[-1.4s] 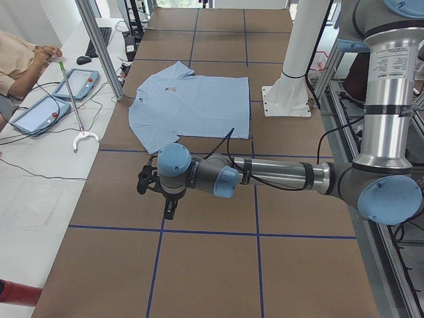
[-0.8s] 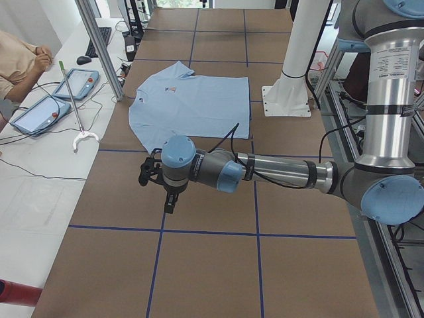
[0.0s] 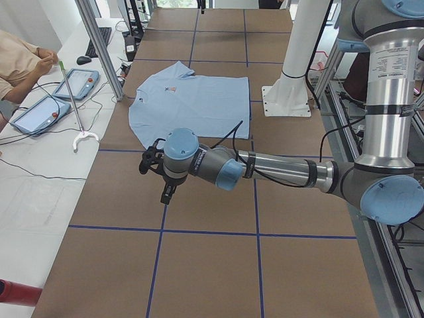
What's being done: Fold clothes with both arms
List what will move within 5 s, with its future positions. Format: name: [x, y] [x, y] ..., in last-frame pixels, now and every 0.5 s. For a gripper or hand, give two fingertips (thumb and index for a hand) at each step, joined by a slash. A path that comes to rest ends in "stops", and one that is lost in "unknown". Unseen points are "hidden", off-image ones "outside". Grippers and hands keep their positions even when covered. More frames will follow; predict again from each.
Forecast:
robot's left gripper: [167, 199]/[176, 177] [166, 193]/[177, 172] [166, 189]/[177, 170] [165, 188]/[176, 168] stops
robot's right gripper: [204, 15]/[200, 10] [192, 34]/[189, 29] [177, 52]/[179, 47] [171, 59]/[176, 56] [174, 61]/[179, 59] [176, 63]/[181, 61] [178, 63]/[182, 61] [178, 63]/[181, 61] [179, 62]/[179, 62] [178, 61]/[178, 61] [176, 69]/[176, 69]

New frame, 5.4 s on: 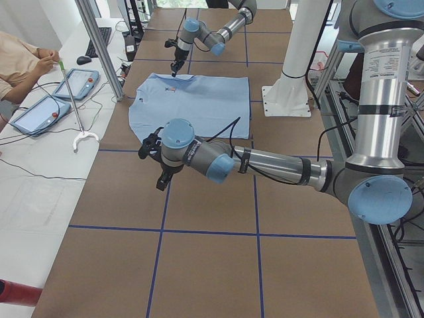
robot's left gripper: [164, 186]/[175, 166] [164, 186]/[175, 167] [159, 163]/[168, 144] [161, 139]/[166, 122] [151, 155]/[155, 140] [149, 158]/[152, 146] [149, 153]/[150, 148] [151, 138]/[151, 138] [158, 116]/[158, 116] [155, 112]/[155, 112] [170, 109]/[170, 98]
robot's right gripper: [174, 77]/[174, 77] [169, 86]/[169, 86] [167, 88]/[170, 86] [174, 78]/[180, 75] [188, 64]/[192, 61] [191, 58]/[194, 54] [191, 56]/[193, 51] [190, 55]/[192, 50] [190, 53]/[192, 48] [190, 53]/[192, 48] [195, 58]/[199, 55]

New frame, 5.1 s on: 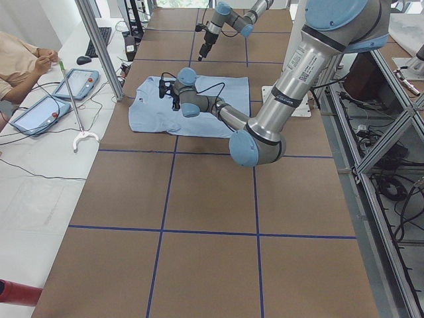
human hand on the left: [47, 56]/[51, 60] [47, 56]/[51, 60] [47, 56]/[51, 60] [47, 56]/[51, 60] [47, 56]/[51, 60] [48, 56]/[52, 60] [57, 56]/[62, 60] [72, 56]/[79, 59] [81, 56]/[89, 59] stops
robot's left gripper: [173, 108]/[173, 96] [179, 108]/[179, 95] [179, 108]/[179, 95] [179, 109]/[179, 96] [179, 108]/[179, 95] [198, 111]/[197, 96] [221, 126]/[219, 111] [237, 136]/[234, 122] [243, 140]/[240, 129] [246, 140]/[243, 131] [249, 138]/[247, 133]
robot's right gripper: [199, 61]/[204, 58] [234, 77]/[240, 73] [245, 80]/[250, 76] [245, 81]/[248, 78] [246, 79]/[246, 79] stops

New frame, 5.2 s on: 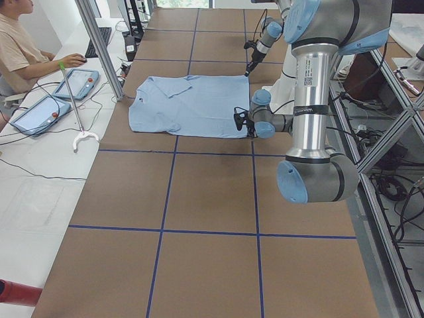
light blue t-shirt: [190, 107] [196, 105] [201, 103] [197, 104] [191, 104] [184, 105] [178, 105] stops
human hand on the right: [51, 57]/[55, 58] [53, 54]/[57, 54] [56, 50]/[59, 49] outside outside outside outside outside outside outside outside
robot's left gripper: [249, 136]/[248, 135] [250, 129]/[250, 129] [266, 112]/[266, 111] [256, 102]/[256, 102] [220, 105]/[220, 104] [185, 110]/[185, 110] [161, 124]/[161, 124] [156, 125]/[156, 125] [155, 127]/[155, 127] [156, 131]/[156, 123] [161, 130]/[161, 121]
robot's right gripper: [246, 77]/[246, 77] [246, 75]/[246, 75] [253, 68]/[253, 68] [243, 64]/[243, 63] [213, 64]/[213, 64] [182, 65]/[182, 65] [165, 68]/[165, 68] [164, 72]/[164, 72] [164, 73]/[164, 73] [162, 73]/[167, 69] [182, 71]/[189, 69]

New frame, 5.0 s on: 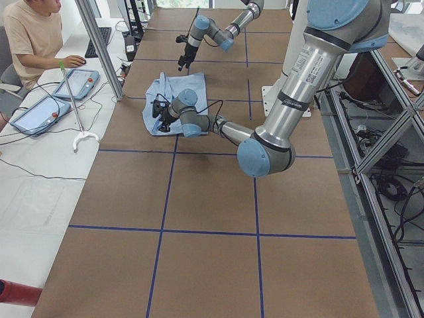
light blue t-shirt: [176, 105] [176, 105] [176, 105] [176, 105] [176, 105] [177, 105] [190, 101] [211, 95] [225, 91] stops
robot's left gripper: [160, 130]/[160, 121] [165, 130]/[165, 120] [165, 131]/[166, 122] [165, 132]/[165, 123] [165, 133]/[166, 124] [166, 135]/[167, 125] [167, 126]/[168, 117] [177, 116]/[177, 105] [200, 114]/[199, 102] [219, 126]/[215, 115] [222, 127]/[219, 118]
robot's right gripper: [180, 71]/[187, 69] [195, 71]/[203, 70] [200, 76]/[206, 74] [201, 76]/[206, 75] [201, 76]/[204, 75] [201, 74]/[202, 74] [222, 69]/[222, 69] [260, 71]/[260, 71] [258, 71]/[260, 68] [228, 61]/[236, 59] [218, 62]/[226, 60]

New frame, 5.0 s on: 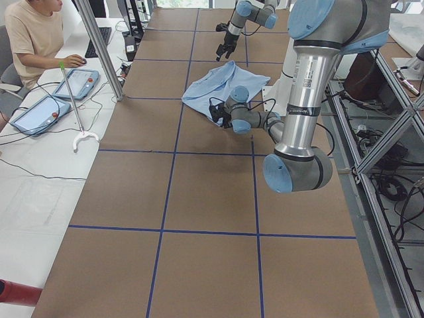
light blue t-shirt: [225, 91] [223, 91] [221, 92] [218, 93] [207, 96] [197, 100] [189, 102] stops
robot's left gripper: [222, 127]/[219, 118] [222, 125]/[220, 120] [220, 122]/[220, 122] [193, 118]/[193, 117] [154, 110]/[154, 110] [148, 105]/[148, 103] [160, 111]/[159, 103] [161, 115]/[161, 107] [162, 118]/[161, 110] stops
robot's right gripper: [218, 62]/[227, 60] [217, 62]/[225, 59] [217, 61]/[225, 59] [216, 62]/[225, 60] [214, 62]/[222, 62] [213, 63]/[221, 62] [219, 79]/[222, 74] [226, 91]/[223, 85] [226, 93]/[224, 88] [223, 90]/[223, 90] [224, 84]/[224, 84]

